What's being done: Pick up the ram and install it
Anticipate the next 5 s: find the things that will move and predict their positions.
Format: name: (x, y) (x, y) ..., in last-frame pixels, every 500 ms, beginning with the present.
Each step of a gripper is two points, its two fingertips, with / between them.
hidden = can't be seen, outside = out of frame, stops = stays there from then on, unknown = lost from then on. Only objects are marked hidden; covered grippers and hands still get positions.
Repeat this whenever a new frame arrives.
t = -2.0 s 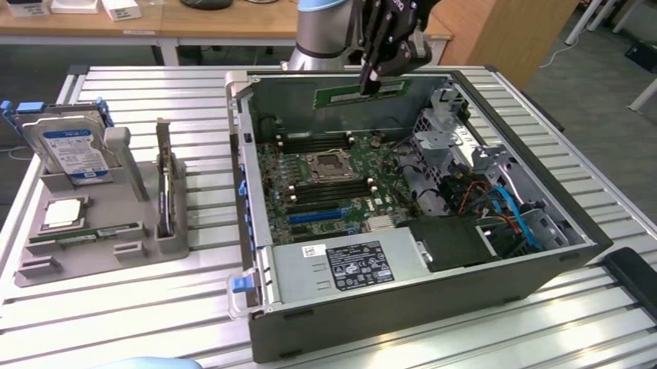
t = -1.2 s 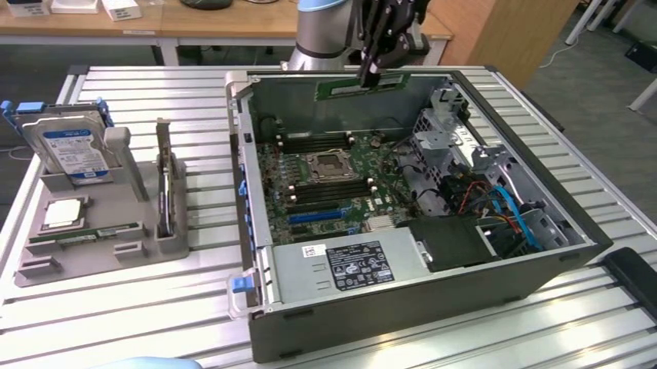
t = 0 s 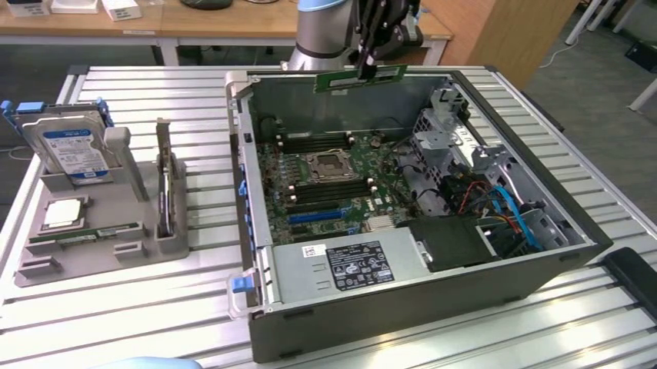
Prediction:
green RAM stick: (360, 79) (360, 79) (360, 80) (359, 84) (358, 87) (357, 90) (357, 94) (356, 96) (356, 97) (354, 102) (352, 103)
gripper: (362, 74)/(363, 75) (362, 74)/(363, 75) (362, 74)/(363, 75) (362, 74)/(363, 75) (361, 79)/(361, 80) (359, 85)/(360, 86) (358, 90)/(359, 91) (357, 93)/(358, 94) (357, 93)/(358, 94) (355, 98)/(356, 99) (352, 99)/(353, 101)

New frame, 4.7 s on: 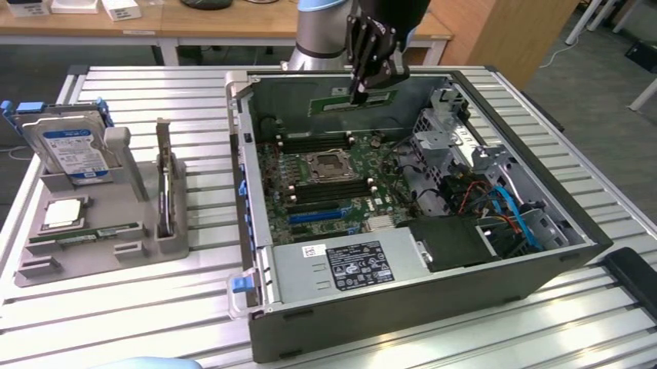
green RAM stick: (353, 104) (352, 103) (350, 103) (349, 103) (347, 103) (346, 107) (345, 112) (344, 116) (343, 121) (344, 125) (347, 128)
gripper: (354, 99)/(355, 100) (350, 99)/(351, 101) (348, 99)/(349, 101) (349, 99)/(349, 101) (349, 100)/(349, 101) (348, 102)/(349, 103) (347, 107)/(348, 109) (346, 113)/(347, 114) (347, 117)/(347, 119) (348, 121)/(349, 122) (351, 124)/(351, 125)

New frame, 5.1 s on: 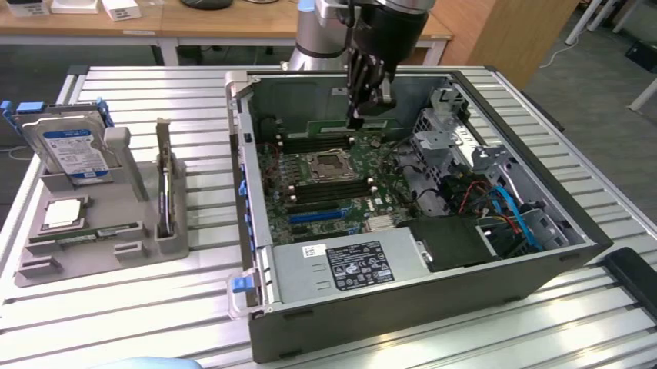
green RAM stick: (347, 128) (346, 131) (345, 134) (345, 138) (344, 141) (343, 145) (343, 149) (342, 154) (342, 157) (342, 160) (342, 162)
gripper: (351, 124)/(352, 125) (352, 125)/(352, 126) (351, 128)/(352, 129) (350, 133)/(351, 134) (349, 137)/(349, 139) (348, 142)/(348, 143) (347, 146)/(347, 148) (346, 150)/(346, 152) (345, 155)/(345, 156) stops

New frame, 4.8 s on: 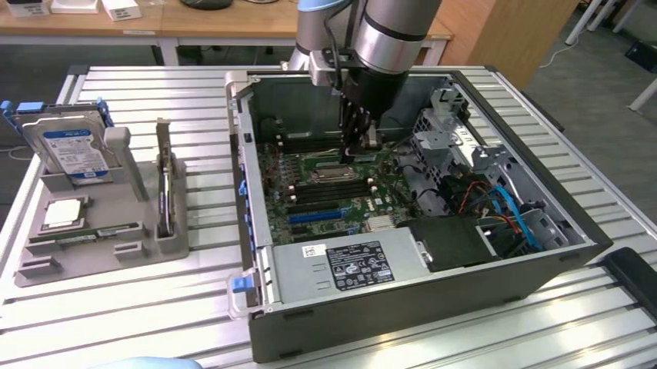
green RAM stick: (342, 162) (341, 163) (341, 165) (340, 167) (339, 170) (337, 172) stops
gripper: (344, 159)/(344, 161) (344, 159)/(344, 161) (343, 160)/(344, 162) (342, 163)/(342, 164) (341, 166)/(341, 168) (339, 169)/(340, 170) stops

